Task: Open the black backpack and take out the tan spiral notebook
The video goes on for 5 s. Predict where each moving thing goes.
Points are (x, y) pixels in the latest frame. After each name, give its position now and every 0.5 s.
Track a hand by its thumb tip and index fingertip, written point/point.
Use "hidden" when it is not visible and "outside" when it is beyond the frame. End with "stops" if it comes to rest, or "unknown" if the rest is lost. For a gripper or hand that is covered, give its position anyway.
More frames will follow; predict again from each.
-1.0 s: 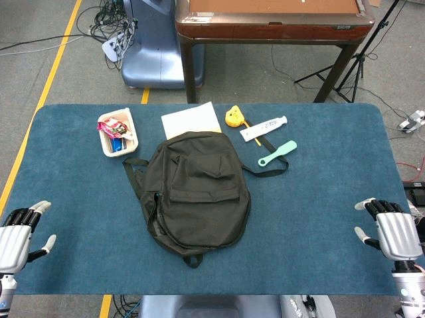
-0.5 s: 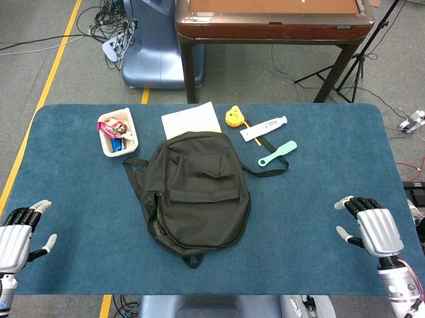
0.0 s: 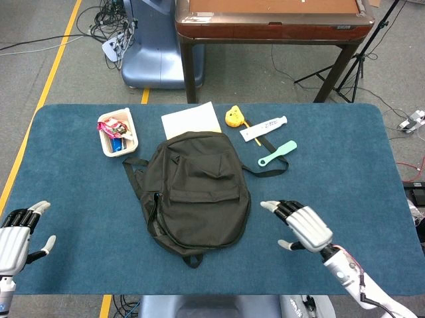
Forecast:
left robot hand: (54, 237)/(49, 204) (54, 238)/(49, 205) (52, 240)/(47, 207) (52, 240)/(47, 207) (53, 240)/(48, 207) (54, 240)/(50, 207) (55, 239)/(50, 207) (79, 226)/(80, 205) (128, 228)/(130, 216) (159, 228)/(164, 215) (163, 227)/(181, 210)
right robot hand: (279, 242)/(261, 204) (240, 254)/(215, 217) (221, 252)/(196, 218) (213, 250)/(188, 216) (216, 245)/(193, 207) (217, 245)/(193, 209) (218, 236)/(199, 213) (210, 209)/(201, 195) (210, 183)/(205, 173) (212, 167)/(207, 158) (212, 167)/(208, 157)

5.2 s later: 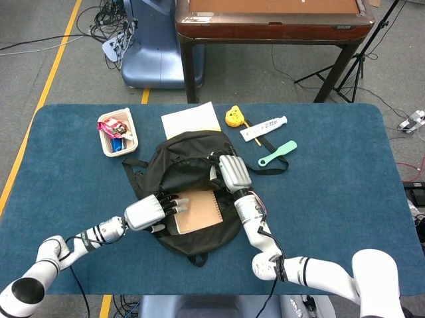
tan spiral notebook: (195, 209) (195, 209) (195, 209) (197, 208) (199, 205) (200, 205) (193, 213) (170, 204) (143, 189) (144, 172) (150, 174)
left robot hand: (164, 227)/(186, 209) (170, 226)/(194, 209) (174, 225)/(198, 207) (178, 224)/(198, 204) (181, 218)/(193, 203) (187, 216)/(191, 203) (180, 215)/(183, 203) (161, 199)/(163, 187) (138, 178)/(139, 165) (146, 163)/(146, 149) (155, 178)/(159, 156)
right robot hand: (212, 167)/(209, 158) (213, 168)/(208, 158) (214, 168)/(210, 159) (215, 167)/(211, 159) (217, 166)/(213, 157) (220, 163)/(216, 154) (223, 166)/(219, 156) (224, 195)/(214, 173) (225, 233)/(206, 194) (252, 221)/(242, 174) (273, 207)/(270, 159)

